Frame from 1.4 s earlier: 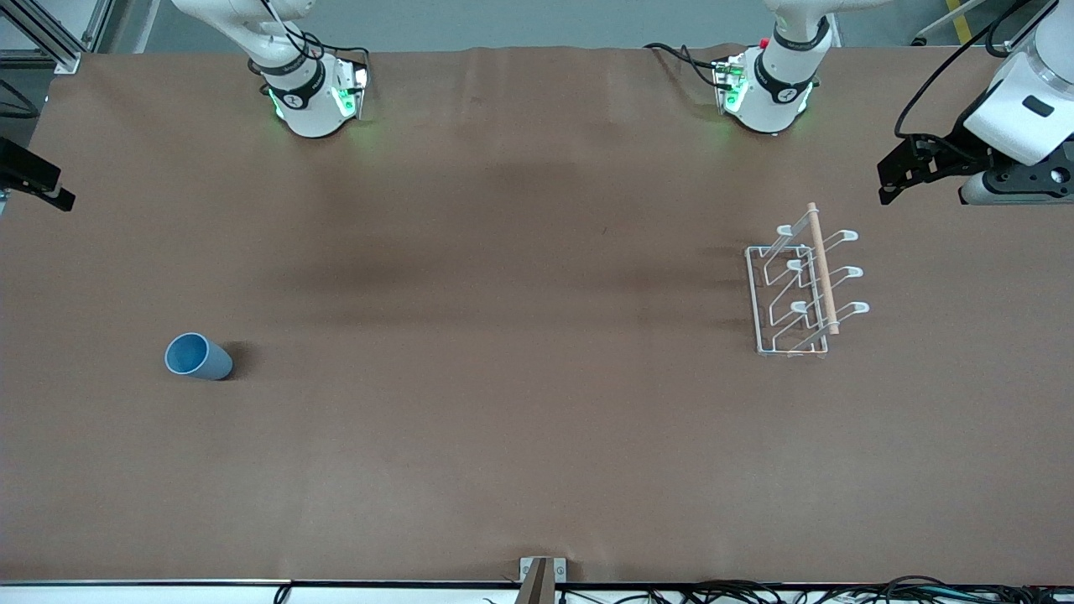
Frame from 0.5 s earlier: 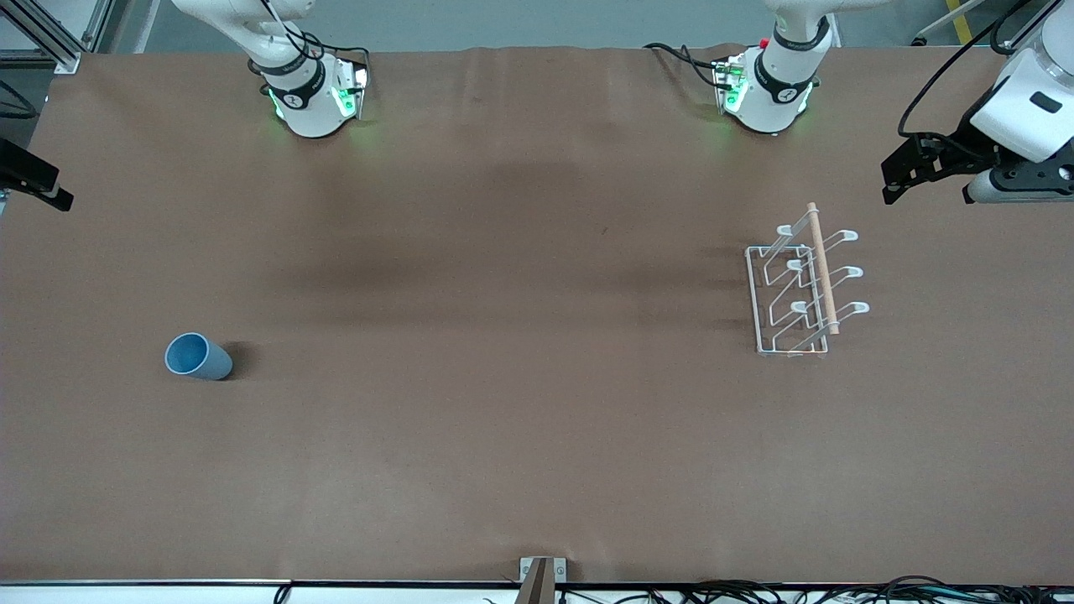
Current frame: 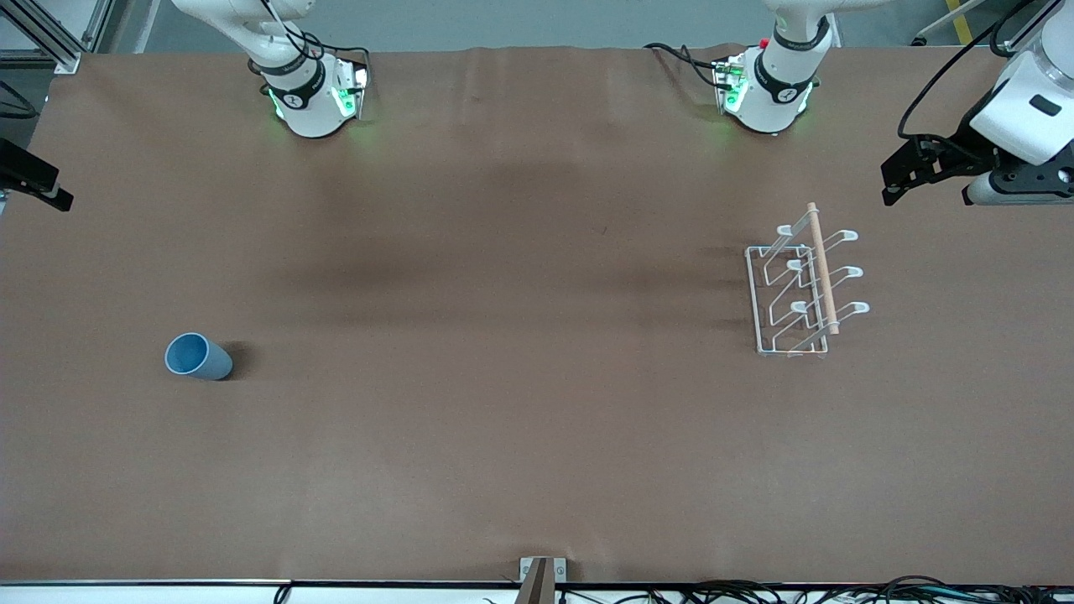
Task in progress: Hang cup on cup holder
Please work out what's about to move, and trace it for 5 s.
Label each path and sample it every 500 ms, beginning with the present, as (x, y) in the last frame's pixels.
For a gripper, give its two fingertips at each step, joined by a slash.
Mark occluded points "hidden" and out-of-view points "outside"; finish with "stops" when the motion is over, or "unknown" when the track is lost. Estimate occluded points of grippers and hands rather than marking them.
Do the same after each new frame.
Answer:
blue cup: (198, 356) (198, 356) (198, 356) (198, 356) (198, 356) (199, 357) (196, 354) (205, 346) (285, 320) (379, 289) (444, 264)
robot's left gripper: (888, 200)/(962, 199) (888, 201)/(961, 200) (886, 202)/(959, 201) (882, 202)/(955, 202) (882, 203)/(954, 203) (879, 202)/(951, 203) (880, 202)/(952, 202) (876, 201)/(948, 202) (874, 193)/(945, 195) (767, 158)/(836, 177) (599, 103)/(656, 142)
robot's right gripper: outside/(67, 204) outside/(46, 229) (26, 286)/(84, 288) (93, 342)/(140, 343) (138, 356)/(177, 357) (159, 353)/(188, 354) (174, 358)/(177, 358) (171, 344)/(173, 344) (263, 324)/(265, 323) (364, 294)/(366, 293) (423, 271)/(424, 270)

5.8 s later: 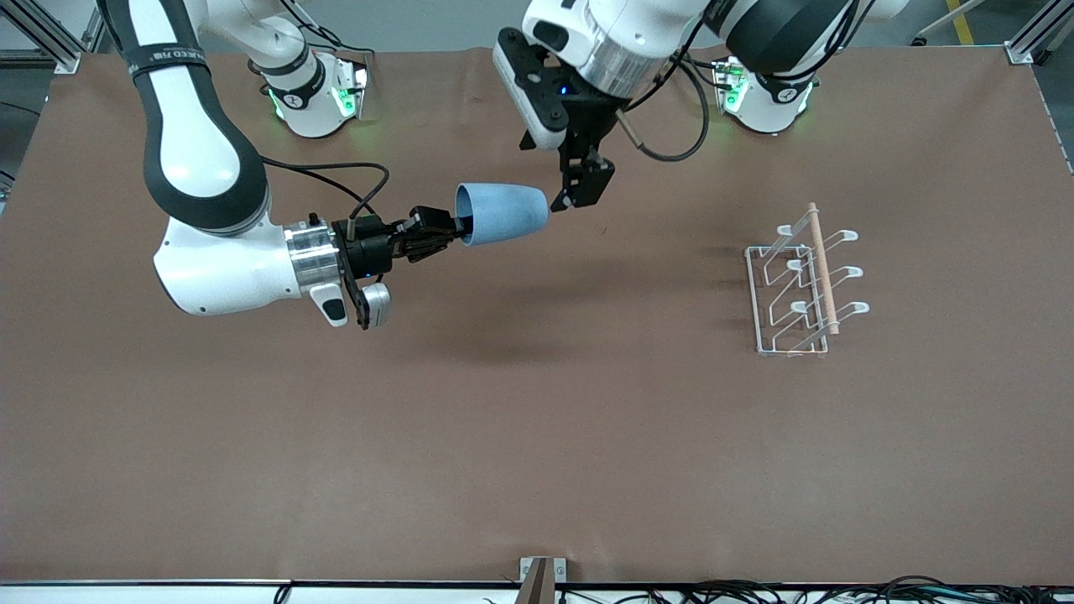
blue cup: (500, 213) (500, 211) (498, 210) (497, 213) (512, 222) (627, 250) (714, 267) (772, 273) (830, 280) (836, 282) (820, 283)
robot's left gripper: (526, 150)/(555, 207) (510, 160)/(532, 215) (500, 183)/(520, 238) (496, 200)/(512, 247) (511, 215)/(525, 256) (622, 250)/(635, 291) (764, 250)/(773, 294) (842, 254)/(850, 299) (872, 267)/(877, 311) (849, 267)/(855, 307) (836, 270)/(842, 308)
robot's right gripper: (481, 223)/(481, 222) (481, 221)/(482, 220) (481, 221)/(482, 219) (480, 223)/(481, 222) (475, 230)/(482, 215) (398, 282)/(422, 259) (237, 313)/(282, 296) (90, 300)/(152, 289) outside/(46, 261) outside/(6, 231) outside/(5, 210)

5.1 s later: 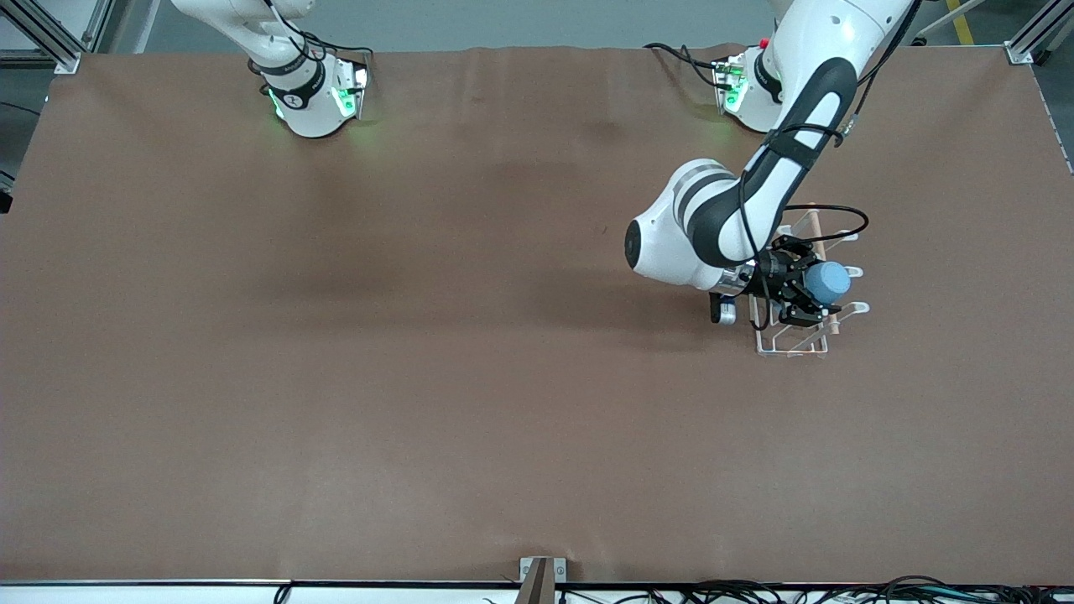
blue cup: (817, 284) (819, 290) (806, 297) (794, 308) (785, 315) stops
robot's left gripper: (835, 270)/(840, 309) (838, 276)/(843, 314) (827, 278)/(833, 318) (833, 279)/(845, 326) (824, 271)/(873, 308) (787, 259)/(855, 277) (794, 214)/(876, 221) (836, 202)/(916, 208) (880, 187)/(959, 187) (887, 188)/(960, 184) (880, 180)/(953, 176)
robot's right gripper: outside/(5, 206) outside/(13, 200) outside/(27, 196) outside/(37, 193) outside/(42, 193) outside/(44, 194) stops

